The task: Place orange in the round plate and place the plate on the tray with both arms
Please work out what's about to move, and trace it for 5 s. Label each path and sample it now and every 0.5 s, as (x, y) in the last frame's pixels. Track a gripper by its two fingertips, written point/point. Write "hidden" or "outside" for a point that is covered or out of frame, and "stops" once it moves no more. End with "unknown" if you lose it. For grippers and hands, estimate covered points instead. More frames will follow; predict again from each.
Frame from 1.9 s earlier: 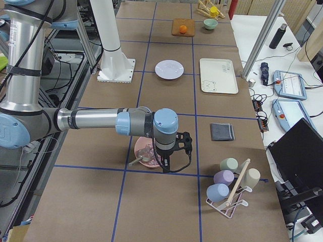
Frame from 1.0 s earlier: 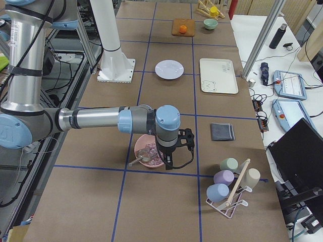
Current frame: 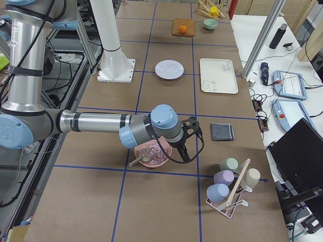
robot's left gripper: outside outside outside (191, 6)/(189, 10) (187, 15)/(185, 20) (184, 22)/(182, 27) (183, 25)/(181, 30) (184, 28)/(182, 33) (184, 29)/(183, 33) (185, 28)/(183, 31) (188, 31)/(188, 34)
robot's right gripper: (180, 140)/(187, 157) (185, 132)/(192, 148) (192, 108)/(195, 124) (188, 90)/(188, 103) (178, 82)/(177, 93) (174, 82)/(174, 92) (174, 82)/(174, 93) (174, 83)/(174, 93) (174, 84)/(174, 94) (174, 81)/(174, 91) (172, 72)/(175, 83)

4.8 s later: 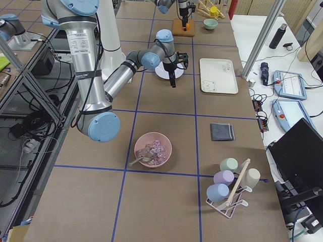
orange: (185, 27) (182, 41) (177, 53) (172, 64) (170, 69) stops
robot's left gripper: (188, 28)/(187, 31) (185, 40)/(186, 44) (174, 57)/(175, 62) (170, 65)/(171, 71) (171, 67)/(171, 73) (175, 56)/(175, 63) (190, 31)/(187, 37) (198, 8)/(194, 14) outside outside outside
robot's right gripper: (173, 75)/(174, 86) (170, 69)/(174, 79) (169, 69)/(172, 80) (168, 70)/(170, 81) (168, 70)/(170, 81) (170, 70)/(170, 81) (173, 69)/(169, 80) (170, 66)/(165, 77) (167, 61)/(162, 73) (164, 61)/(158, 72) (163, 66)/(158, 76)

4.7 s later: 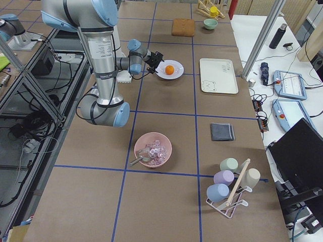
orange: (170, 70) (170, 70) (170, 70) (170, 70) (170, 70) (170, 70) (170, 69) (171, 67) (173, 64) (177, 59) (185, 55)
white round plate: (169, 70) (169, 70) (169, 70) (169, 70) (169, 70) (169, 70) (170, 68) (171, 67) (172, 64) (176, 59) (183, 55)
robot's right gripper: (163, 62)/(158, 72) (163, 68)/(158, 78) (163, 71)/(158, 79) (163, 71)/(159, 78) (164, 71)/(160, 78) (164, 72)/(160, 78) (164, 72)/(161, 77) (164, 72)/(163, 74) (166, 66)/(165, 67) (169, 58)/(169, 59) (177, 54)/(177, 54)

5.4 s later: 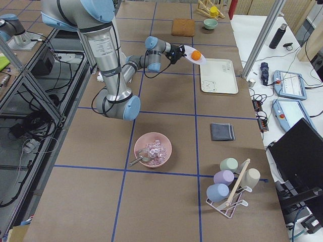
orange: (196, 55) (206, 62) (216, 68) (223, 73) stops
white round plate: (193, 55) (203, 61) (213, 67) (220, 71) (219, 72) stops
robot's right gripper: (189, 57)/(188, 57) (206, 62)/(206, 62) (212, 66)/(211, 67) (214, 63)/(210, 68) (214, 52)/(207, 62) (207, 58)/(201, 69) (206, 91)/(207, 101) (202, 125)/(208, 139) (187, 142)/(194, 159) (175, 151)/(180, 168) (174, 151)/(179, 168)

